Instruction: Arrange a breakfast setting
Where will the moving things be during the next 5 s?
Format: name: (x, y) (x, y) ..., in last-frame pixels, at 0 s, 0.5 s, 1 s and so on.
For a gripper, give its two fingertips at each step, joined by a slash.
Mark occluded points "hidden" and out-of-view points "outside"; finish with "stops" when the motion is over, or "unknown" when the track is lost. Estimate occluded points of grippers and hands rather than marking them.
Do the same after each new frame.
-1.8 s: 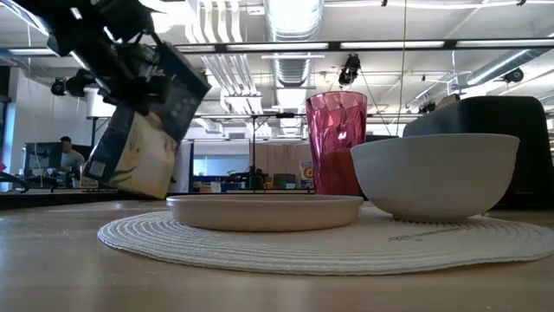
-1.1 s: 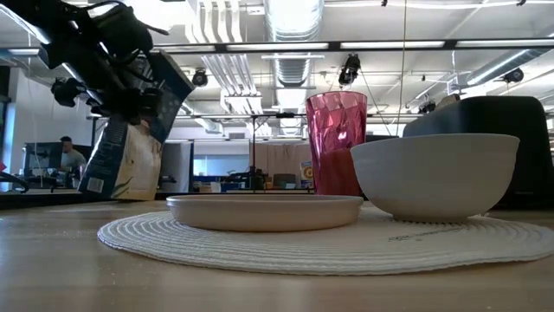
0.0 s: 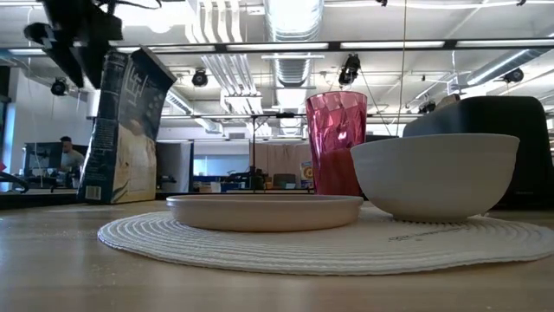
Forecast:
robot's left gripper: (81, 87)/(97, 89) (87, 55)/(99, 41) outside (180, 11)/outside (187, 13)/(192, 0) (187, 13)/(192, 0) (187, 13)/(192, 1) (186, 25)/(191, 15) stops
robot's right gripper: outside/(377, 3) outside/(390, 13) (397, 40)/(422, 50) (432, 77)/(463, 80) (438, 102)/(464, 101) (443, 102)/(461, 101) (443, 103)/(458, 102) (450, 111)/(459, 111) (448, 110)/(455, 110) (446, 110)/(456, 110) (432, 108)/(442, 110)

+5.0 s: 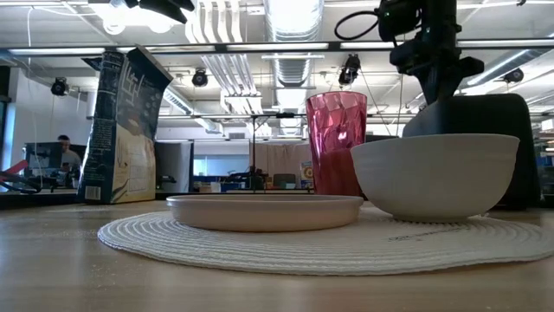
slice of bread: hidden hidden (433, 116) (432, 116) (432, 116) hidden hidden (411, 75) (387, 46) hidden (274, 25)
robot's left gripper: (187, 22)/(192, 12) (187, 22)/(192, 12) (187, 23)/(192, 13) (187, 23)/(191, 13) (187, 23)/(191, 14) (186, 29)/(190, 21) (184, 34)/(188, 28) (185, 32)/(190, 26) (185, 31)/(190, 24) (180, 26)/(186, 19) (174, 21)/(180, 13)
robot's right gripper: (432, 108)/(442, 110) (434, 108)/(443, 110) (423, 102)/(431, 105) (422, 98)/(430, 102) (423, 99)/(431, 103) (425, 109)/(431, 110) (434, 106)/(437, 107) (425, 78)/(427, 79) (400, 32)/(402, 34) outside outside

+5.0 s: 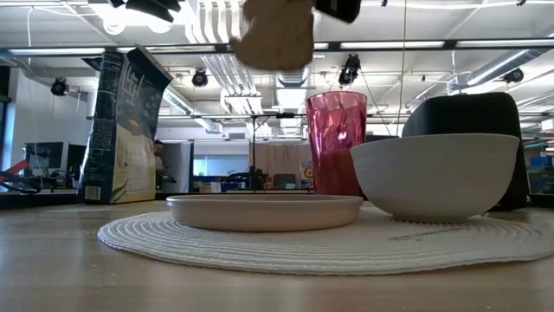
slice of bread: (274, 25) (272, 100) (270, 116) (256, 110) (266, 148) (283, 198) stops
robot's left gripper: (174, 21)/(180, 13) (173, 20)/(178, 11) (173, 20)/(178, 11) (173, 20)/(178, 11) (173, 20)/(178, 11) (171, 23)/(176, 15) (173, 27)/(178, 22) (174, 26)/(179, 20) (170, 29)/(173, 20) (166, 25)/(169, 14) (162, 19)/(164, 8)
robot's right gripper: outside (284, 76)/(285, 80) (280, 79)/(282, 83) (269, 73)/(269, 74) (269, 65)/(271, 78) (331, 35)/(337, 55) outside outside outside outside outside

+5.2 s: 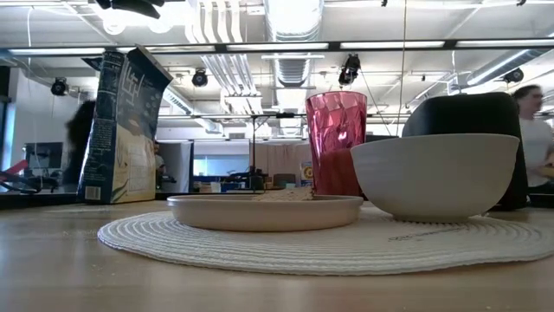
robot's left gripper: (160, 18)/(163, 7) (154, 13)/outside (148, 8)/outside (148, 7)/outside (148, 7)/outside (148, 8)/outside (148, 8)/outside (148, 8)/outside (148, 8)/outside (147, 7)/outside (146, 1)/outside
robot's right gripper: outside outside outside outside outside outside outside outside outside outside/(317, 16) (229, 73)/(260, 92)

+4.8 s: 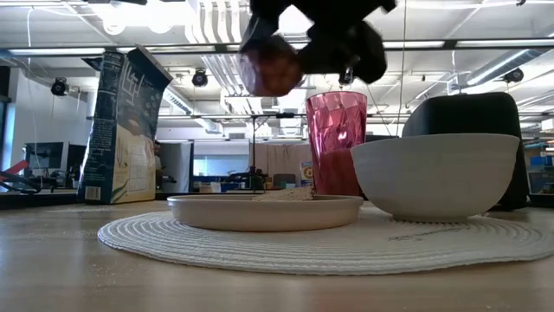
plastic-wrapped red apple: (272, 68) (225, 113) (204, 118) (209, 140) (204, 174) (201, 185) stops
robot's left gripper: (147, 3)/outside outside outside outside outside outside outside outside outside outside outside
robot's right gripper: (247, 50)/(279, 69) (209, 94)/(238, 111) (189, 99)/(220, 115) (193, 126)/(224, 141) (190, 158)/(222, 171) (178, 162)/(217, 175) (159, 133)/(207, 155) (231, 25)/(267, 51) (343, 64)/(368, 65) (359, 104)/(384, 103) (347, 108)/(372, 112)

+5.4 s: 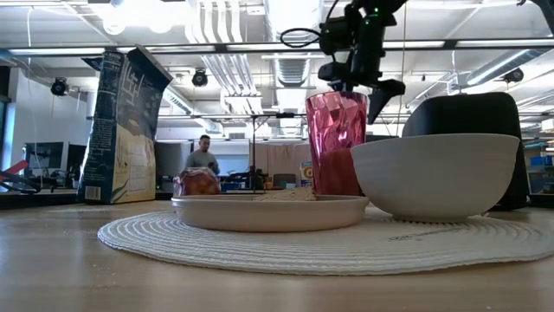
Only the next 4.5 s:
robot's right gripper: (344, 118)/(369, 124) (349, 121)/(366, 125) (351, 120)/(359, 123) (345, 114)/(351, 117) (338, 98)/(343, 102) (356, 104)/(366, 109) (354, 98)/(371, 110) (354, 112)/(366, 120) (351, 114)/(356, 118) (348, 110)/(348, 110)

